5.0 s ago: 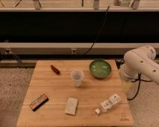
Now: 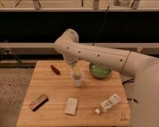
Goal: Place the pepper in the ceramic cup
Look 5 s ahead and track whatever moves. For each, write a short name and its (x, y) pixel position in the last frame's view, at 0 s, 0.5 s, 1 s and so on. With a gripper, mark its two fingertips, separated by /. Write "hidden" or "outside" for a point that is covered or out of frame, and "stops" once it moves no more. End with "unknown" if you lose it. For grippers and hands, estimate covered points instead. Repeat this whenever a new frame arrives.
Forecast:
robot's right gripper: (78, 76)/(68, 62) (75, 75)/(64, 63) (71, 75)/(60, 64) (68, 76)/(57, 65) (64, 75)/(53, 66) (62, 75)/(52, 67) (61, 76)/(50, 68) (62, 76)/(51, 69) (64, 73)/(58, 70) (64, 73)/(60, 70) (67, 74)/(61, 70)

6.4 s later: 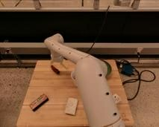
dark red pepper: (55, 70) (55, 70) (54, 70) (53, 70) (54, 68) (55, 66) (55, 65) (58, 65) (64, 68) (69, 71) (71, 73)
robot's right gripper: (66, 70)/(52, 67) (65, 71)/(51, 70) (63, 72)/(49, 72) (58, 74)/(51, 74) (56, 73)/(55, 73) (56, 71)/(55, 71) (57, 70)/(56, 69) (60, 70)/(59, 70) (66, 73)/(65, 72) (71, 76)/(69, 76) (77, 80)/(67, 76)

